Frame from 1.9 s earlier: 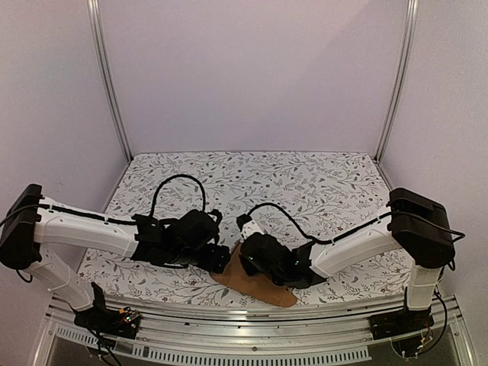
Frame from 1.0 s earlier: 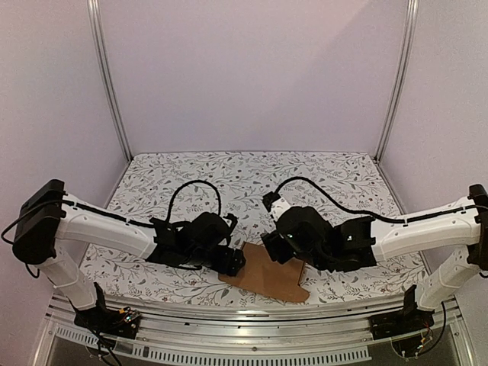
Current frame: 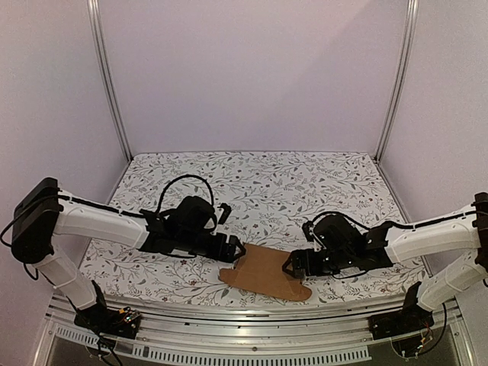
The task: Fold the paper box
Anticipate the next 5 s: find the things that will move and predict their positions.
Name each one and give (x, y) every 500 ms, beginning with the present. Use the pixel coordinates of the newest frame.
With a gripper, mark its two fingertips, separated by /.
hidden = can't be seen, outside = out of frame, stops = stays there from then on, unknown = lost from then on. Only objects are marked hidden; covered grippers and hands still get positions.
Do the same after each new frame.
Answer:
brown cardboard box: (267, 272) (246, 269) (235, 265) (237, 262) (240, 261) (241, 260) (241, 260) (244, 261) (246, 261) (248, 260) (249, 257)
robot's left gripper: (223, 247)/(244, 251) (207, 251)/(228, 252) (191, 255)/(212, 253) (197, 261)/(217, 258) (207, 248)/(227, 244) (203, 249)/(223, 246) (199, 261)/(220, 257) (206, 263)/(227, 256) (213, 263)/(229, 253) (220, 261)/(228, 251) (223, 260)/(228, 251)
robot's right gripper: (283, 268)/(308, 268) (261, 262)/(280, 265) (252, 250)/(265, 253) (258, 246)/(267, 248) (266, 248)/(278, 251) (269, 246)/(279, 248) (272, 248)/(279, 250) (276, 248)/(276, 248) (278, 248)/(278, 248) (280, 249)/(280, 249) (280, 249)/(284, 250)

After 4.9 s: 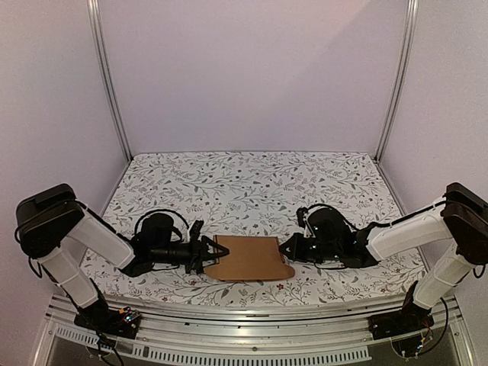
brown cardboard box: (249, 259) (249, 244) (233, 223) (218, 218) (212, 236) (209, 244) (207, 250) (205, 249) (207, 245) (227, 248) (241, 253)
robot's left gripper: (222, 260)/(228, 251) (224, 247)/(228, 237) (204, 222)/(207, 212) (187, 220)/(188, 210) (184, 236)/(182, 225) (181, 241)/(179, 230) (179, 245)/(176, 234) (177, 246)/(174, 236) (178, 248)/(174, 233) (167, 228)/(170, 216) (165, 228)/(174, 219)
robot's right gripper: (280, 249)/(281, 249) (279, 228)/(288, 228) (282, 223)/(293, 213) (283, 243)/(289, 202) (273, 254)/(272, 209) (261, 266)/(254, 237) (247, 263)/(240, 244) (245, 257)/(241, 244) (245, 256)/(243, 244) (263, 263)/(264, 245) (274, 272)/(275, 252)

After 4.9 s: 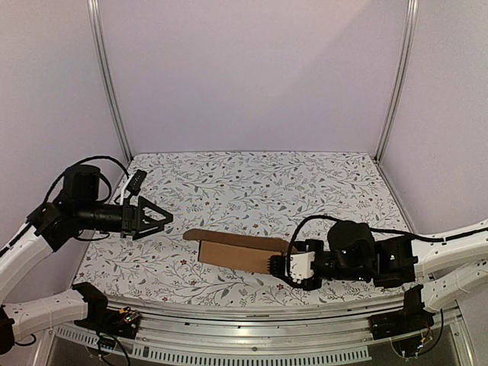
brown cardboard box: (242, 252) (239, 261) (238, 265) (237, 265) (237, 264) (237, 263) (237, 261) (242, 257) (246, 256) stops
robot's left gripper: (164, 227)/(172, 218) (175, 229)/(189, 227) (187, 230)/(199, 231) (196, 240)/(204, 242) (194, 248)/(199, 249) (198, 247)/(198, 247) (202, 246)/(203, 246) (205, 246)/(205, 246) stops
robot's right gripper: (274, 273)/(275, 252) (269, 279)/(270, 262) (268, 282)/(268, 267) (267, 282)/(267, 266) (266, 281)/(266, 265) (264, 278)/(265, 263) (263, 280)/(266, 264) (263, 276)/(268, 258) (262, 270)/(272, 248) (269, 265)/(283, 240) (287, 243)/(301, 222)

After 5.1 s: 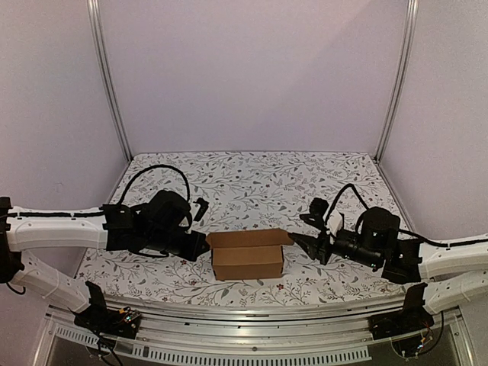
brown cardboard box: (248, 255) (249, 256) (252, 258) (255, 258) (258, 258) (259, 258) (260, 258) (261, 258) (260, 259) (258, 260) (255, 260)
robot's left gripper: (208, 248)/(208, 248) (208, 248)/(209, 248) (215, 249)/(215, 249) (217, 250)/(217, 250) (222, 250)/(222, 250) (221, 252)/(222, 252) (221, 251)/(222, 251) (222, 251)/(222, 251) (221, 252)/(222, 252) (220, 252)/(220, 252) (216, 251)/(216, 251)
robot's right gripper: (288, 235)/(299, 219) (268, 244)/(269, 242) (261, 261)/(261, 261) (261, 259)/(261, 259) (261, 258)/(261, 258) (265, 251)/(269, 245) (297, 249)/(312, 225) (297, 274)/(316, 247) (279, 276)/(295, 252) (274, 277)/(285, 257) (275, 280)/(284, 262)

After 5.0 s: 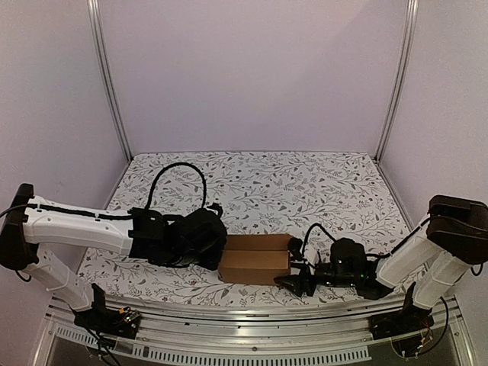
robot's left gripper: (216, 251)/(216, 251) (214, 251)/(214, 251) (214, 251)/(214, 251) (214, 251)/(216, 252) (198, 249)/(214, 255) (190, 230)/(198, 231) (205, 247)/(208, 248) (210, 248)/(213, 249) (209, 245)/(212, 246) (203, 244)/(209, 245) (201, 245)/(207, 247)

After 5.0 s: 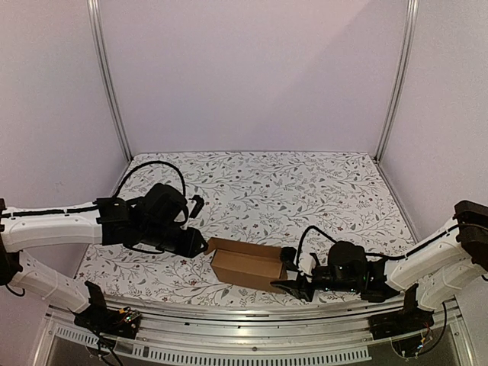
robot's left gripper: (201, 245)/(207, 247) (206, 245)/(209, 246) (211, 246)/(211, 246) (213, 247)/(213, 247) (213, 258)/(213, 258) (214, 259)/(214, 259) (215, 254)/(215, 254) (214, 254)/(219, 255) (217, 250)/(225, 252) (219, 248)/(222, 249) (221, 250)/(221, 250)
robot's right gripper: (272, 283)/(277, 267) (271, 282)/(277, 267) (271, 282)/(277, 266) (271, 282)/(277, 267) (271, 281)/(277, 266) (269, 283)/(278, 261) (281, 279)/(295, 245) (290, 271)/(308, 240) (292, 274)/(310, 243) stops

